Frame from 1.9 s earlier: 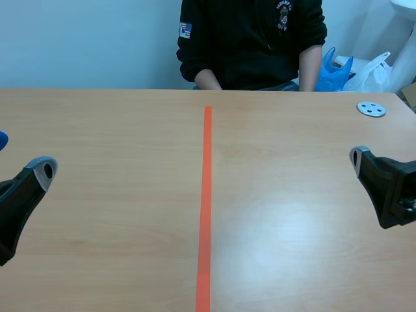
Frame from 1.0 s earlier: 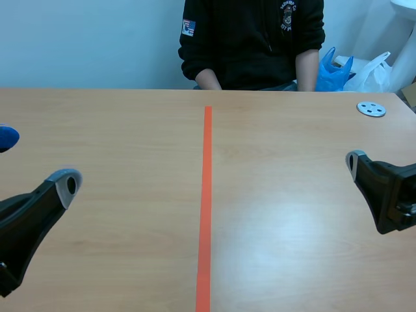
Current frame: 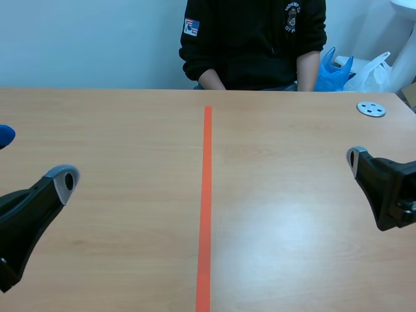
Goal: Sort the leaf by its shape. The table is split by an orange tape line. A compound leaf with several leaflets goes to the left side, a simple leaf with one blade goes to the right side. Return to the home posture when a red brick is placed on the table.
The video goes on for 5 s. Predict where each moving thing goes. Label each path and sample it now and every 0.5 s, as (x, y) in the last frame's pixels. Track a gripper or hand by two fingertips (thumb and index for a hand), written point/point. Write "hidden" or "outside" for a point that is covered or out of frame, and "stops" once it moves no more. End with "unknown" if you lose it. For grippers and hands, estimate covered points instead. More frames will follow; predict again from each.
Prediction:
small white card with green leaflets: hidden (206, 144) (204, 177) (202, 198) (202, 198) (202, 198) (202, 198) (199, 200) (214, 181) (303, 149) (404, 127)
hand on the left: outside (209, 149)/(190, 155) (210, 176)/(190, 180) outside outside outside outside outside outside outside outside
robot's left gripper: (13, 137)/(69, 167) (17, 147)/(72, 175) (17, 147)/(77, 174) (18, 144)/(78, 171) (17, 143)/(78, 169) (17, 154)/(76, 179) (17, 154)/(76, 179) (16, 153)/(76, 178) (16, 151)/(75, 176) (16, 153)/(76, 182) (16, 153)/(76, 181)
robot's right gripper: (357, 151)/outside (357, 154)/outside (357, 154)/outside (357, 159)/outside (317, 182)/(373, 154) (247, 206)/(288, 178) (178, 213)/(218, 180) (186, 207)/(197, 198) (201, 191)/(204, 188) (294, 134)/(298, 133) outside

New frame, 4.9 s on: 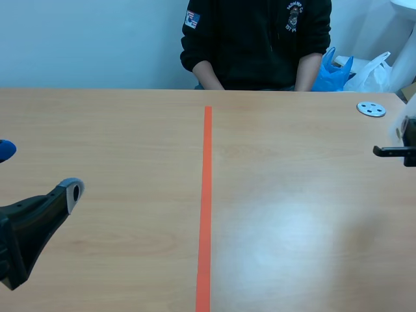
small white card with green leaflets: (406, 123) (396, 141) (385, 158) (378, 168) stops
narrow white card with slender leaf: hidden hidden hidden hidden hidden hidden hidden (246, 46) (221, 129) (203, 191) (203, 191)
hand on the left: outside outside outside outside outside outside outside (239, 62)/(239, 71) (225, 140)/(213, 146) (215, 198)/(193, 202) outside
robot's right gripper: (410, 122)/(415, 122) outside (381, 158)/(385, 158) (366, 155)/(400, 160) (374, 114)/outside (343, 130)/(409, 118) (330, 144)/(397, 122) stops

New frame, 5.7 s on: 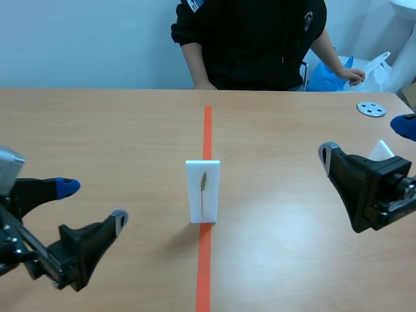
narrow white card with slender leaf: (203, 191) (203, 191) (208, 193) (210, 193) (210, 193) (205, 186) (165, 152) (86, 123) (53, 136) (40, 146) (45, 150)
large white card with lobed leaf: hidden hidden hidden hidden hidden hidden hidden (351, 92) (336, 92) (325, 92) (318, 92)
hand on the right: (350, 83)/(361, 81) (317, 89)/(322, 90) (319, 92)/(327, 94) (329, 92)/(337, 93) (336, 91)/(344, 92) outside (351, 92)/(364, 91) (350, 86)/(359, 88) (339, 87)/(351, 92) (330, 88)/(343, 93) (326, 87)/(337, 92)
robot's left gripper: (81, 189)/(123, 212) (161, 190)/(193, 228) (203, 192)/(233, 225) (207, 199)/(221, 212) (209, 199)/(214, 203) (213, 199)/(214, 200) (163, 153)/(164, 154) (80, 120)/(81, 120) (52, 143)/(53, 143) (41, 151)/(42, 151) (21, 148)/(60, 143)

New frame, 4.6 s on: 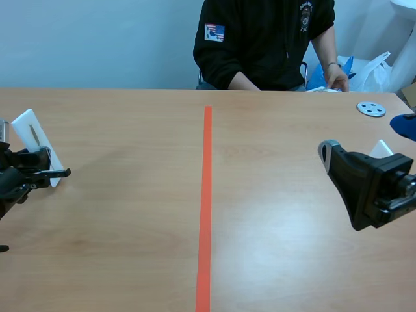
narrow white card with slender leaf: (38, 148) (47, 150) stops
large white card with lobed leaf: (323, 92) (317, 92) hidden hidden (229, 72) (220, 98) (206, 182) (207, 181) (207, 181) (207, 181) (206, 172)
hand on the left: outside outside outside outside outside (227, 114)/(216, 122) (227, 196)/(181, 197) (236, 134)/(200, 138) outside (247, 0)/(255, 0) (247, 13)/(253, 15)
robot's left gripper: (39, 152)/(45, 151) (13, 150)/(60, 143) (8, 126)/(53, 121) (55, 138)/(100, 164) (48, 136)/(95, 156) (68, 153)/(110, 178) (70, 162)/(112, 189) (66, 165)/(109, 193) stops
robot's right gripper: (328, 144)/(395, 123) (328, 145)/(395, 123) (328, 144)/(395, 123) (329, 144)/(395, 123) (329, 143)/(395, 122) (329, 143)/(395, 122) (328, 144)/(395, 122) (320, 176)/(378, 153) (255, 200)/(298, 173) (188, 201)/(228, 173) (186, 208)/(207, 191)

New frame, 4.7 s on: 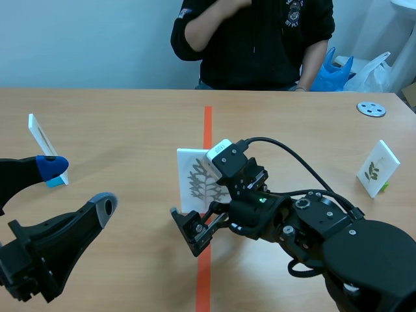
large white card with lobed leaf: (207, 181) (204, 166) (224, 148) (309, 135) (352, 150) (354, 153) (357, 161) stops
white card with feathery grass sprig: hidden hidden hidden hidden hidden hidden hidden hidden hidden (274, 86) (204, 103)
hand on the left: (247, 0)/(255, 0) (247, 22)/(252, 25) (248, 39)/(249, 45) outside outside outside outside outside outside (255, 88)/(256, 94) (203, 127)/(192, 136)
robot's left gripper: (67, 167)/(109, 194) (67, 167)/(109, 194) (67, 167)/(109, 194) (67, 167)/(109, 194) (67, 167)/(109, 194) (67, 167)/(109, 194) (67, 167)/(109, 194) (67, 167)/(109, 194) (67, 167)/(109, 194) (70, 177)/(113, 206) (65, 184)/(109, 213)
robot's right gripper: (175, 208)/(214, 177) (194, 203)/(202, 197) (213, 163)/(216, 161) (328, 141)/(332, 140) (344, 167)/(348, 166) (349, 167)/(352, 167) (349, 170)/(355, 170) (331, 154)/(376, 154) (382, 82)/outside (388, 136)/outside (386, 175)/outside

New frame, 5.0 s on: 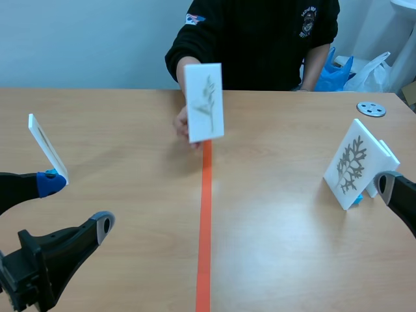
white card with feathery grass sprig: (204, 103) (200, 187) (200, 187) (199, 187) (195, 191) (191, 194) (195, 166) (252, 126) (310, 140) (329, 169) (336, 186)
hand on the left: (203, 127)/(192, 136) (224, 206)/(177, 203) (228, 142)/(201, 145) (230, 91)/(220, 99) outside outside outside outside outside outside outside
robot's left gripper: (65, 184)/(109, 213) (66, 178)/(112, 207) (65, 177)/(112, 205) (65, 177)/(112, 206) (65, 177)/(112, 206) (65, 177)/(112, 206) (65, 177)/(112, 206) (65, 176)/(112, 205) (64, 173)/(111, 202) stops
robot's right gripper: (386, 175)/outside (388, 174)/outside (343, 168)/(399, 144) (255, 196)/(298, 164) (187, 211)/(226, 178) (175, 213)/(191, 199) (184, 185)/(187, 182) (234, 139)/(238, 137) (311, 137)/(315, 136) (320, 191)/(324, 190) (326, 191)/(329, 191)

